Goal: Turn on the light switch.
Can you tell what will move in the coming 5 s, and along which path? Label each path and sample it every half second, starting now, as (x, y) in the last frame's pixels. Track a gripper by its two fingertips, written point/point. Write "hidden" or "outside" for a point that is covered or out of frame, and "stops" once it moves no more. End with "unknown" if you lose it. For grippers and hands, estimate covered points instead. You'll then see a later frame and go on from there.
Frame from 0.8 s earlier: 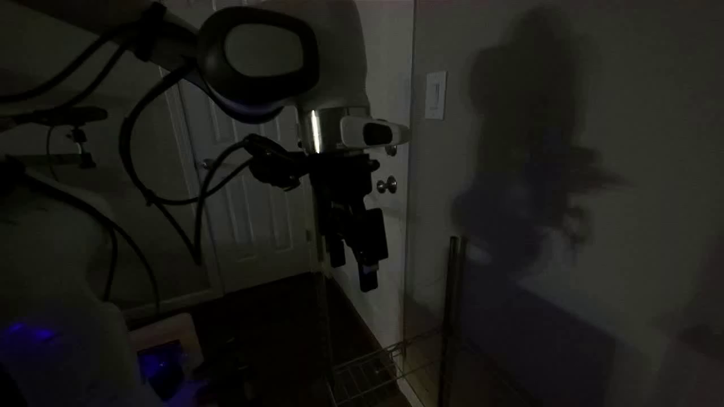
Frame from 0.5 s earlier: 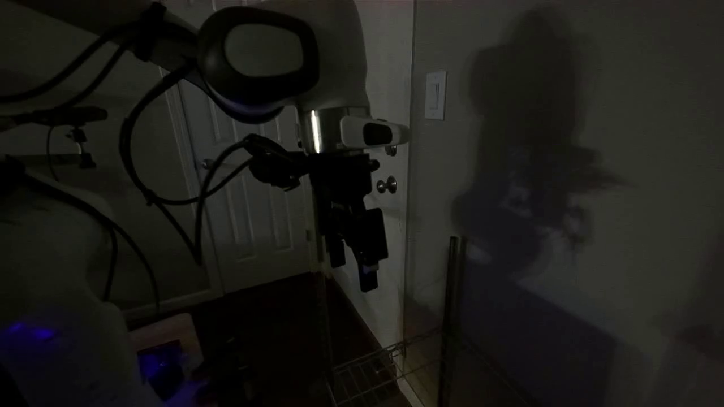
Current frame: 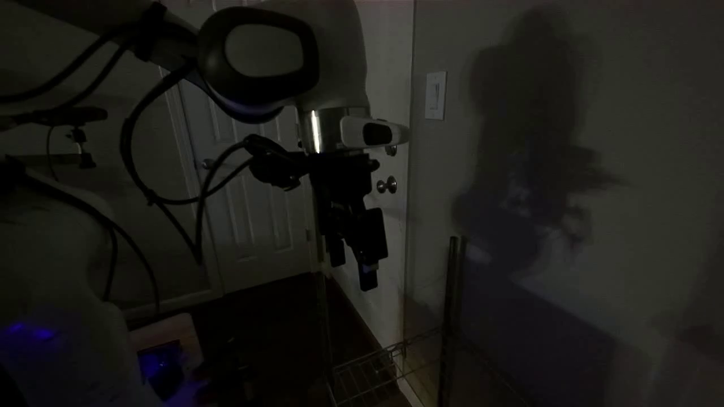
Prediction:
black robot gripper: (338, 265)/(369, 287) (354, 222)/(385, 231) (368, 182)/(401, 180) (384, 160)/(406, 156) (401, 138)/(412, 135) (413, 120)/(419, 120) (415, 109)/(421, 110) (415, 100)/(421, 101) (416, 92)/(422, 93) (423, 92)/(429, 93) (427, 93)/(433, 94)

